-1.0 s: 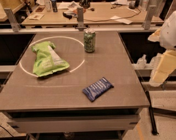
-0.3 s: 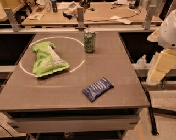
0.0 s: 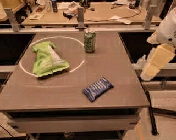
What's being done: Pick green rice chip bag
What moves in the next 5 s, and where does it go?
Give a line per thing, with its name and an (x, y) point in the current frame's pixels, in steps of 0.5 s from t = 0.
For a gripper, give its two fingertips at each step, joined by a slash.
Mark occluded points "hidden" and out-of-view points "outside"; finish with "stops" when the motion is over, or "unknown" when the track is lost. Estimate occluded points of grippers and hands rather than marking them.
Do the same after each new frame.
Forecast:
robot gripper: (145, 78)/(148, 40) (135, 68)/(148, 41) (123, 62)/(144, 41) (121, 62)/(143, 43) (106, 66)/(132, 48) (88, 68)/(119, 53) (73, 66)/(108, 56) (58, 65)/(97, 60) (46, 63)/(88, 62) (46, 62)/(88, 62) (46, 57)/(87, 62)

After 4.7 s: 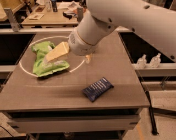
green rice chip bag: (49, 59) (49, 59) (49, 59) (49, 59) (49, 59) (49, 59) (49, 60) (49, 60) (49, 59) (50, 56) (52, 50)
robot gripper: (45, 60)/(88, 63) (46, 55)/(86, 62) (42, 52)/(82, 61) (38, 51)/(77, 59) (37, 51)/(75, 59) (38, 51)/(72, 58) (40, 53)/(67, 58) (43, 55)/(61, 57) (44, 55)/(60, 57) (48, 52)/(61, 55) (51, 45)/(63, 50)

